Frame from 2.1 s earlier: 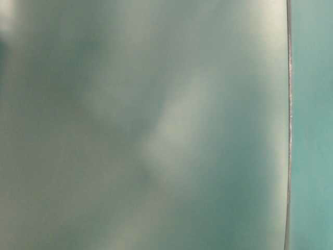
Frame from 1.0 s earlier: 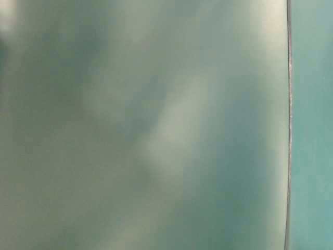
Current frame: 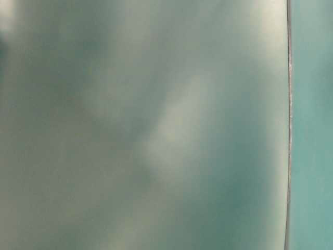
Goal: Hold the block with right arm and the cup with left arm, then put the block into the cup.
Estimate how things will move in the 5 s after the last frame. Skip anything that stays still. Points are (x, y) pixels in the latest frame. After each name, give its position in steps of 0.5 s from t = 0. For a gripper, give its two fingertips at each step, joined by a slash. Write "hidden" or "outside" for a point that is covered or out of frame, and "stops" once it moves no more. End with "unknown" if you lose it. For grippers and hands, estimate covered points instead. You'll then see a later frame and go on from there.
yellow plastic cup: hidden hidden hidden hidden (322, 220) (295, 159) (291, 141) (291, 141) (284, 133) (273, 119) (262, 104)
right gripper: outside outside outside outside outside (332, 160)/(306, 157) (332, 134)/(302, 138) (332, 134)/(301, 138) (327, 125)/(297, 129) (313, 108)/(292, 113) (300, 92)/(287, 97)

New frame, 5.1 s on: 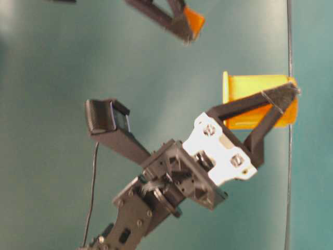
yellow plastic cup: (260, 102) (261, 103) (261, 105) (264, 104) (266, 105) (269, 107) (274, 110) stops
orange block: (190, 22) (196, 58) (201, 95) (213, 105) hidden hidden hidden hidden hidden hidden hidden
left gripper: (190, 40)/(196, 34) (195, 78)/(201, 71) (200, 115)/(207, 107) (212, 125)/(217, 117) (213, 124)/(218, 116) (213, 124)/(218, 116) (212, 122)/(219, 113) (208, 103)/(215, 95) (200, 64)/(206, 57) (191, 26)/(197, 20) (191, 26)/(197, 20)
right gripper: (297, 89)/(286, 94) (296, 91)/(285, 95) (296, 93)/(285, 97) (299, 92)/(288, 96) (302, 93)/(290, 97) (306, 96)/(294, 99) (312, 100)/(299, 103) stops

